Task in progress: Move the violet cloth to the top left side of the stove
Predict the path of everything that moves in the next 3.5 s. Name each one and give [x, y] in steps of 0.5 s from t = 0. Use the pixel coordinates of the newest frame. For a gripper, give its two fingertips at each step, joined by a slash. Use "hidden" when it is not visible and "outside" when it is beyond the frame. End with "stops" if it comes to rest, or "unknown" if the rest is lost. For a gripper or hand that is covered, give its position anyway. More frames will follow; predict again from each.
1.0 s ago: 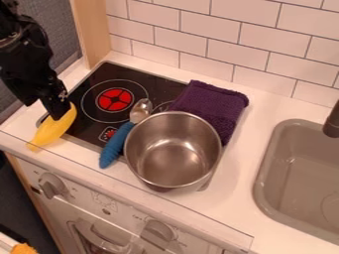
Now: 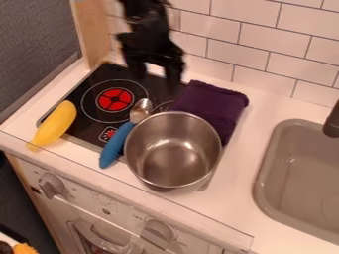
violet cloth: [208, 110] [208, 110] [210, 108] [199, 101] [148, 85] [110, 75] stops
spoon with blue handle: [124, 134] [124, 134] [124, 134] [123, 134] [118, 133] [110, 134] [108, 138] [108, 138]
black robot gripper: [139, 77]/[173, 90] [182, 94]/[215, 107] [197, 95]/[226, 108] [188, 88]/[215, 102] [138, 72]/[162, 84] [100, 64]/[123, 75] [100, 66]/[121, 78] [96, 48]/[119, 62]

